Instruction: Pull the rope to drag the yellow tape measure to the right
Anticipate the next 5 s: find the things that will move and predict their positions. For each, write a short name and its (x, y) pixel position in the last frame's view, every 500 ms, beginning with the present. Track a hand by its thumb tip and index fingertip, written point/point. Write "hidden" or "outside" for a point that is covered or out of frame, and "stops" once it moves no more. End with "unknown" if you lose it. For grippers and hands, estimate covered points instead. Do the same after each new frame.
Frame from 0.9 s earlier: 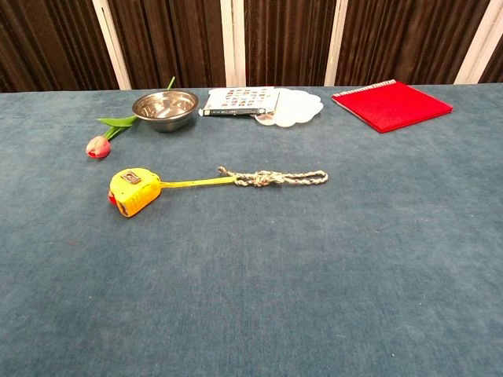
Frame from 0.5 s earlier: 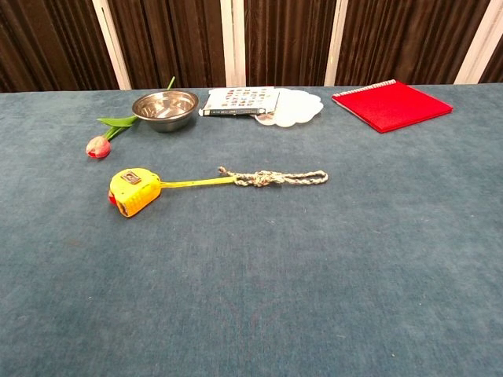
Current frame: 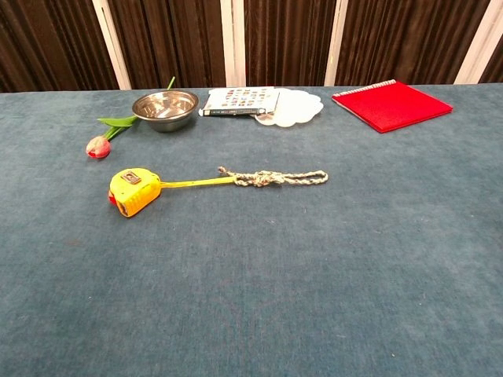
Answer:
yellow tape measure: (135, 191) (135, 191) (135, 191) (135, 191) (135, 191) (135, 191) (135, 191) (135, 191) (135, 191) (138, 191) (158, 190)
knotted beige rope: (273, 177) (273, 177) (273, 177) (273, 177) (273, 177) (273, 177) (273, 177) (273, 177) (269, 174) (278, 164) (300, 150)
five-fingered robot hand: outside (399, 136)/(384, 93) (359, 154)/(348, 122) (314, 174)/(311, 155) (309, 179)/(307, 165) (314, 187)/(313, 175) (311, 187)/(312, 178) (312, 185)/(314, 180) (309, 177)/(310, 172) (322, 159)/(324, 155) (345, 140)/(347, 135)

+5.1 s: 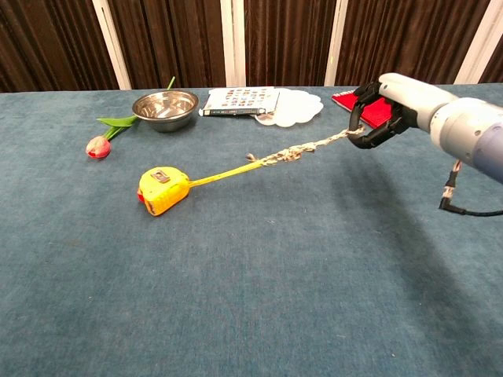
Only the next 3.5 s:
yellow tape measure: (163, 189) (229, 185) (293, 180) (352, 175) (428, 169) (466, 167) stops
knotted beige rope: (305, 148) (366, 126) (425, 109) (472, 102) (500, 113) hidden hidden hidden
five-fingered robot hand: (350, 137)/(352, 131) (412, 108)/(413, 101) (461, 86)/(464, 79) outside outside outside outside outside

